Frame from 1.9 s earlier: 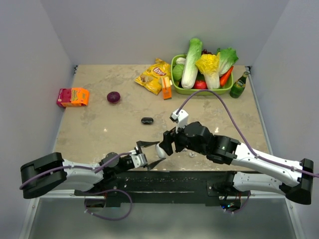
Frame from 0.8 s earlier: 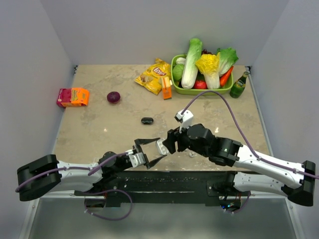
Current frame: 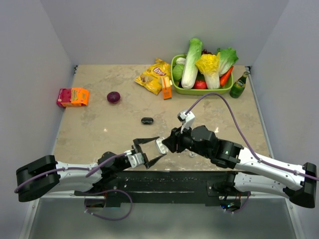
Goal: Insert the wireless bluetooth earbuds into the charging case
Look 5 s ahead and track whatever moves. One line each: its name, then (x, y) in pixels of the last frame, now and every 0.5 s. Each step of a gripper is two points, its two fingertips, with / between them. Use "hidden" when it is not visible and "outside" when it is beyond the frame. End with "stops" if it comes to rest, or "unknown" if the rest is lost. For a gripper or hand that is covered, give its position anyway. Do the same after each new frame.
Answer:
white charging case: (161, 146) (161, 145) (163, 142) (168, 137) (172, 138) (169, 146) (168, 146) (167, 146) (168, 145) (161, 142) (152, 138)
robot's left gripper: (160, 138)/(166, 153) (160, 138)/(166, 153) (158, 133)/(167, 149) (156, 129)/(167, 146) (162, 139)/(165, 154) (170, 140)/(170, 153) (171, 144)/(171, 152) (171, 146)/(171, 151) (171, 146)/(171, 151) (158, 143)/(159, 148) (154, 138)/(155, 142)
robot's right gripper: (162, 141)/(168, 138) (162, 141)/(165, 140) (165, 136)/(165, 136) (171, 131)/(171, 130) (169, 136)/(170, 135) (169, 139)/(169, 139) (168, 139)/(169, 139) (167, 140)/(167, 140) (167, 139)/(173, 129) (181, 127)/(192, 124) (181, 146)/(186, 144)

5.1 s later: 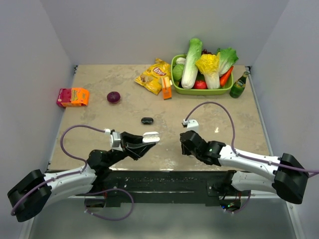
white charging case: (151, 137) (155, 140) (156, 141) (157, 142) (158, 143) (158, 143) (158, 143) (158, 143) (156, 143) (160, 156) (162, 162)
white earbud: hidden hidden (192, 154) (191, 154) (190, 154) (188, 153) (186, 152) (185, 149) (173, 133) (169, 145) hidden
robot's left gripper: (153, 138)/(155, 142) (157, 140)/(158, 145) (158, 142)/(160, 146) (159, 143)/(161, 147) (159, 144)/(161, 148) (160, 144)/(161, 148) (159, 144)/(161, 148) (159, 144)/(161, 148) (157, 141)/(158, 146) (162, 156)/(162, 161) (163, 165)/(162, 170)
robot's right gripper: (182, 146)/(187, 145) (188, 150)/(194, 151) (193, 154)/(196, 155) (194, 155)/(196, 156) (192, 153)/(195, 155) (189, 152)/(193, 153) (185, 149)/(187, 150) (187, 146)/(187, 146) (170, 133)/(170, 132) (169, 145)/(169, 145) (168, 157)/(168, 156)

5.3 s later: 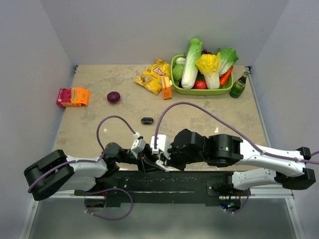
white charging case: (162, 165) (164, 167) (164, 167) (165, 168) (165, 166) (166, 162) (161, 154) (159, 150) stops
white earbud: hidden hidden hidden hidden hidden (162, 160) (157, 155) (155, 151) stops
robot's left gripper: (166, 165)/(165, 170) (166, 166)/(165, 171) (166, 166)/(165, 171) (166, 166)/(165, 171) (167, 166)/(166, 170) (167, 163)/(166, 168) (161, 153)/(162, 157) stops
robot's right gripper: (164, 163)/(164, 163) (160, 164)/(160, 164) (161, 162)/(161, 162) (161, 163)/(161, 163) (159, 164)/(160, 159) (172, 139)/(180, 130) (185, 145)/(187, 144) (182, 148)/(182, 148) (181, 150)/(181, 150) (179, 147)/(180, 147) (179, 142)/(184, 141)

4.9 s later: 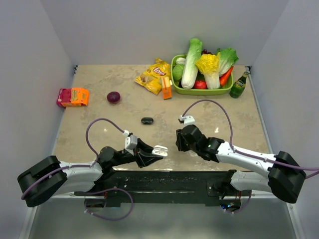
white charging case: (160, 151) (160, 151) (160, 152) (161, 153) (161, 153) (161, 153) (161, 153) (162, 157) (166, 158) (166, 151) (166, 147)
white earbud: (156, 152) (156, 152) (157, 153) (157, 153) (157, 153) (157, 153) (157, 153) (158, 157) (162, 157) (162, 151) (162, 147)
white earbud: hidden (183, 148) (183, 148) hidden hidden (182, 147) (183, 138) (178, 142) (177, 148) (173, 149) (170, 151)
robot's left gripper: (162, 152)/(163, 157) (162, 152)/(163, 157) (163, 154)/(163, 158) (163, 154)/(163, 158) (163, 154)/(163, 158) (163, 154)/(163, 158) (162, 153)/(163, 157) (164, 159)/(164, 163) (167, 160)/(167, 163) (167, 152)/(168, 156) (168, 147)/(168, 152)
robot's right gripper: (176, 143)/(181, 142) (185, 143)/(191, 142) (182, 145)/(187, 144) (180, 146)/(184, 145) (180, 145)/(182, 145) (181, 144)/(182, 143) (182, 134)/(183, 134) (179, 140)/(180, 140) (179, 146)/(179, 145) (173, 149)/(173, 148) (171, 149)/(171, 148)

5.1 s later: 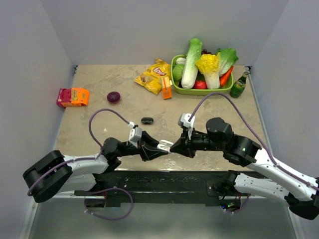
white charging case: (165, 146) (165, 146) (165, 146) (165, 146) (165, 146) (166, 146) (166, 145) (168, 142) (168, 140) (169, 138) (169, 135)
white earbud: (161, 146) (161, 146) (161, 146) (161, 146) (161, 146) (162, 146) (162, 145) (164, 142) (164, 140) (164, 138) (165, 136)
white earbud: (169, 151) (168, 149) (168, 148) (168, 148) (168, 148) (169, 148) (169, 148) (172, 143) (172, 141) (173, 139) (174, 136)
robot's left gripper: (168, 147)/(168, 152) (167, 147)/(167, 151) (167, 147)/(167, 152) (168, 147)/(168, 152) (168, 147)/(168, 152) (168, 147)/(168, 152) (169, 148)/(169, 152) (171, 143)/(170, 149) (172, 141)/(171, 147) (172, 139)/(171, 145) (173, 136)/(172, 142)
robot's right gripper: (170, 149)/(170, 148) (169, 146)/(169, 146) (169, 145)/(169, 145) (168, 146)/(169, 145) (168, 146)/(169, 145) (169, 145)/(169, 145) (170, 145)/(170, 145) (174, 138)/(174, 138) (175, 137)/(175, 136) (175, 136)/(175, 136) (175, 133)/(175, 132)

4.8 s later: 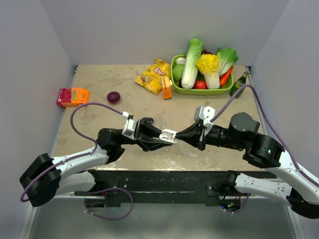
white charging case: (169, 136) (170, 133) (172, 131) (172, 131) (172, 131) (171, 129) (170, 131) (169, 133) (169, 134) (169, 133) (168, 129)
white earbud: (164, 137) (166, 134) (167, 132) (167, 131) (167, 131) (166, 130) (165, 131) (165, 134) (164, 135) hidden hidden
robot's left gripper: (172, 137)/(172, 143) (174, 134)/(173, 140) (176, 132)/(175, 138) (176, 132)/(175, 138) (175, 132)/(174, 137) (174, 132)/(173, 137) (173, 130)/(172, 136) (172, 134)/(172, 140) (171, 135)/(171, 140) (171, 134)/(171, 139) (171, 128)/(172, 133)
robot's right gripper: (175, 134)/(175, 134) (175, 131)/(175, 131) (175, 130)/(175, 130) (176, 131)/(176, 130) (176, 131)/(176, 131) (174, 135)/(177, 129) (180, 133)/(185, 124) (180, 119)/(188, 114) (174, 125)/(181, 119) (173, 128)/(178, 122) (181, 123)/(191, 117)

